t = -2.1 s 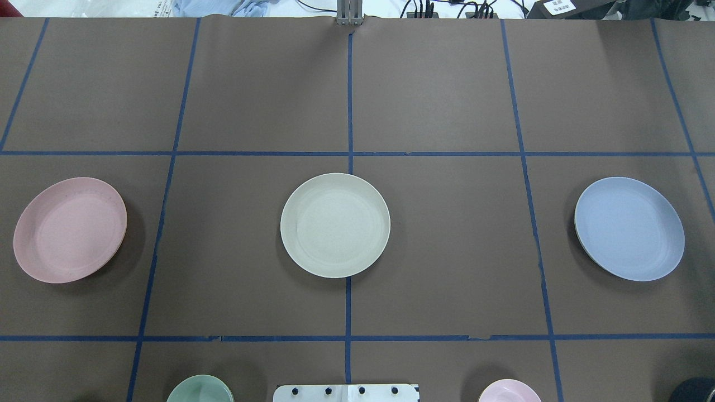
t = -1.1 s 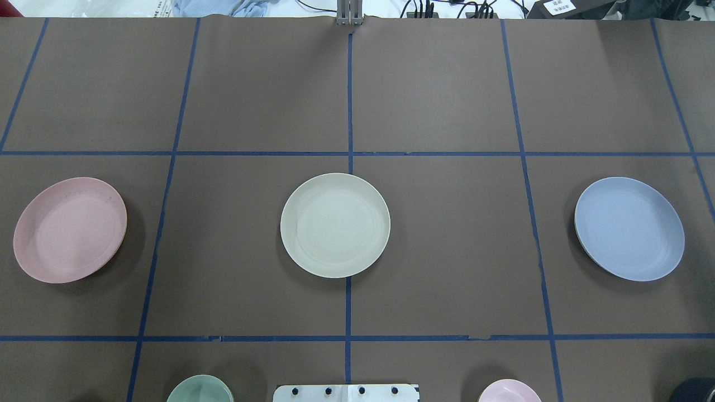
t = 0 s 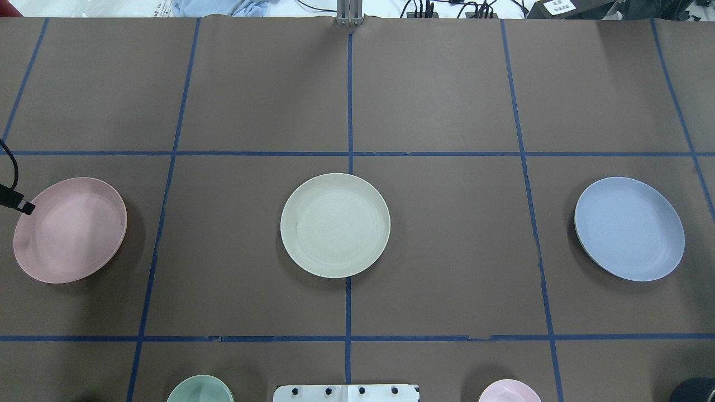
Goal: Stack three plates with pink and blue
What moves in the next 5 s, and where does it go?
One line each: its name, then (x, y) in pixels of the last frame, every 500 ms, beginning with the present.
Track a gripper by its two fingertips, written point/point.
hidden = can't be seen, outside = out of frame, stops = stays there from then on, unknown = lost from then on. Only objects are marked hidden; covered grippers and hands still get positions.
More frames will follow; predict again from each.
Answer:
pink plate: (70, 230) (70, 230) (73, 230) (125, 220) (218, 198) (302, 218) (333, 227) stops
robot's left gripper: (1, 202)/(31, 210) (17, 216)/(45, 223) (29, 225)/(45, 229) (67, 209)/(68, 209) (169, 202)/(170, 202) (251, 222)/(252, 222) (272, 227)/(274, 227) (276, 233)/(288, 231) (260, 229)/(298, 223) (260, 225)/(298, 218) (260, 224)/(297, 217)
robot's right gripper: outside outside outside outside outside outside (706, 176)/outside (692, 184)/outside (666, 192)/(698, 189) (644, 203)/(678, 199) (650, 209)/(671, 206)

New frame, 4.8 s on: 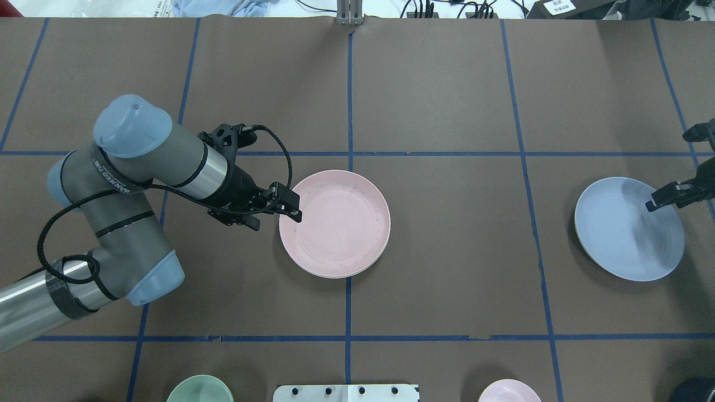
blue plate: (629, 229) (611, 215) (572, 187) (490, 175) (404, 193) (350, 218) (336, 224) stops
robot's left gripper: (260, 224)/(297, 217) (258, 223)/(296, 216) (249, 215)/(287, 207) (186, 204)/(222, 198) (156, 192)/(192, 187) (154, 192)/(190, 186) (154, 193)/(191, 187) (131, 184)/(167, 183) (37, 152)/(73, 163) outside outside
robot's right gripper: (648, 208)/(675, 204) (652, 205)/(657, 205) (630, 188)/(632, 188) (551, 173)/(553, 173) (436, 217)/(438, 218) (394, 239)/(396, 240) (384, 231)/(397, 236) (424, 191)/(460, 207) (561, 159)/(600, 166) (697, 141)/outside outside

